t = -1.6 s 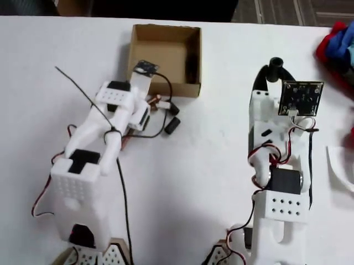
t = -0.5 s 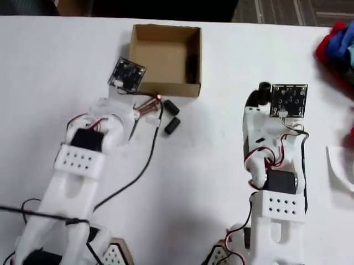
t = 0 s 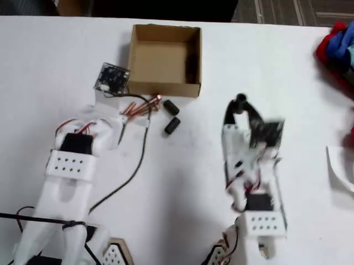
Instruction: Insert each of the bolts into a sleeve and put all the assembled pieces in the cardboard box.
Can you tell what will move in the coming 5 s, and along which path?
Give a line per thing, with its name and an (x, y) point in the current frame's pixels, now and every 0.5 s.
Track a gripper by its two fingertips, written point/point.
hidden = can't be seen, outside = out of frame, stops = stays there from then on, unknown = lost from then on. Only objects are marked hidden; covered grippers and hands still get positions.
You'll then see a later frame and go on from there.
copper bolt: hidden hidden hidden (183, 74) (198, 75) (206, 78) (218, 81) (218, 83) (215, 84) (214, 92) (213, 99)
black sleeve: (240, 103) (229, 106) (218, 109) (211, 110) (210, 109) (210, 107) hidden hidden hidden hidden hidden
left gripper: (106, 115)/(113, 116) (131, 98)/(139, 101) (156, 80)/(164, 85) (177, 70)/(186, 75) (192, 70)/(201, 76) (202, 74)/(211, 79) (215, 76)/(224, 82) (214, 77)/(223, 83) (211, 79)/(220, 85) (210, 87)/(218, 92) (210, 92)/(218, 98)
right gripper: (233, 102)/(246, 102) (222, 105)/(236, 105) (212, 109)/(225, 109) (205, 110)/(218, 110) (203, 109)/(217, 108) stops

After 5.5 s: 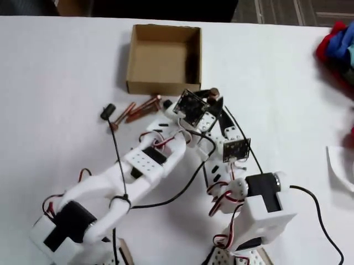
copper bolt: (212, 99) (212, 103) (211, 106) (211, 106) (211, 92) (207, 81) (195, 74) (184, 68) (178, 66) (180, 68) hidden
black sleeve: hidden hidden hidden (211, 106) (210, 92) (207, 79) (195, 72) (183, 65) (177, 62) (179, 66) hidden
left gripper: (209, 91)/(222, 98) (194, 80)/(208, 88) (178, 69)/(194, 78) (155, 67)/(172, 75) (112, 94)/(130, 98) (115, 102)/(132, 106) stops
right gripper: (205, 108)/(217, 107) (205, 107)/(217, 106) (205, 107)/(217, 106) (205, 104)/(217, 103) (204, 91)/(217, 90) (200, 81)/(213, 80) (189, 74)/(201, 72) (178, 67)/(189, 65) (172, 64)/(183, 62) (174, 68)/(186, 65) (175, 70)/(190, 67)

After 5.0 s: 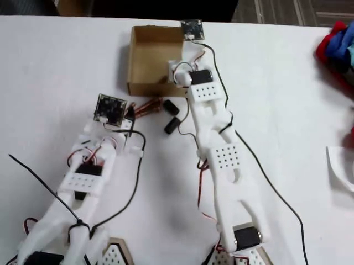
left gripper: (115, 102)/(132, 106) (86, 103)/(103, 102) (74, 104)/(91, 101) (65, 106)/(84, 102) (52, 109)/(69, 104) (52, 109)/(69, 104) (52, 109)/(69, 104) (55, 108)/(72, 103) stops
right gripper: (175, 70)/(190, 67) (184, 70)/(199, 67) (186, 84)/(201, 81) (171, 106)/(185, 101) (164, 128)/(178, 121) (166, 126)/(180, 120) (168, 123)/(183, 118) (171, 123)/(185, 116) (169, 128)/(181, 121) (172, 126)/(183, 120) (171, 113)/(183, 108)

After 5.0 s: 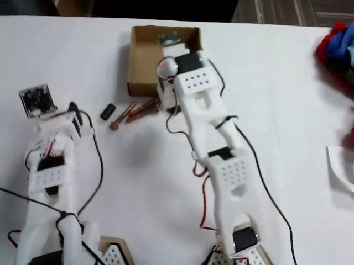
black sleeve: hidden hidden hidden hidden (222, 129) (222, 129) (225, 127) (229, 126) stops
copper bolt: (122, 116) (122, 116) (123, 117) (124, 117) (125, 115) (125, 103) (130, 130) (134, 147) (135, 151) stops
left gripper: (55, 106)/(72, 102) (77, 109)/(93, 110) (96, 113)/(110, 117) (103, 116)/(114, 123) (109, 117)/(117, 125) (109, 106)/(113, 113) (115, 128)/(117, 136) (119, 145)/(120, 153) (119, 150)/(122, 160) (118, 151)/(123, 161) (113, 159)/(120, 170)
right gripper: (171, 113)/(183, 108) (199, 101)/(212, 98) (222, 96)/(235, 94) (219, 115)/(231, 113) (216, 131)/(228, 129) (216, 131)/(228, 129) (219, 128)/(231, 126) (223, 127)/(235, 126) stops

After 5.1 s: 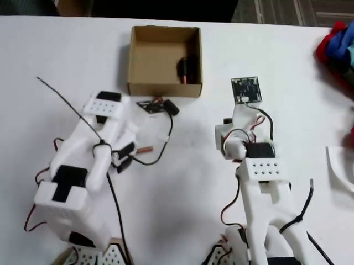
copper bolt: (136, 151) (136, 148) (136, 145) (136, 142) (136, 142) (137, 135) (139, 135) (142, 136) (141, 136) (141, 136) (133, 135)
left gripper: (112, 161)/(119, 172) (114, 158)/(123, 166) (116, 154)/(127, 160) (118, 150)/(131, 153) (121, 157)/(132, 159) (116, 135)/(126, 136) (120, 131)/(129, 132) (126, 131)/(143, 132) (128, 132)/(144, 135) (131, 133)/(146, 138) (126, 135)/(137, 139)

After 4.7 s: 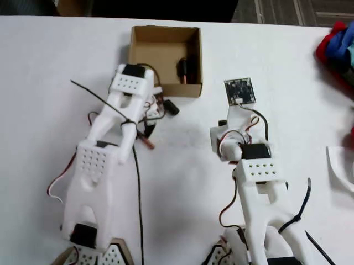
copper bolt: (141, 136) (128, 134) (121, 133) (122, 133) (123, 132) (123, 132) (123, 132) (124, 132) (126, 124) (128, 90) (132, 79)
left gripper: (132, 133)/(147, 139) (123, 136)/(132, 138) (115, 136)/(125, 137) (116, 134)/(127, 135) (117, 128)/(129, 129) (117, 121)/(131, 123) (118, 123)/(131, 124) (120, 124)/(131, 126) (123, 115)/(131, 117) (125, 79)/(132, 81) (128, 68)/(136, 69)

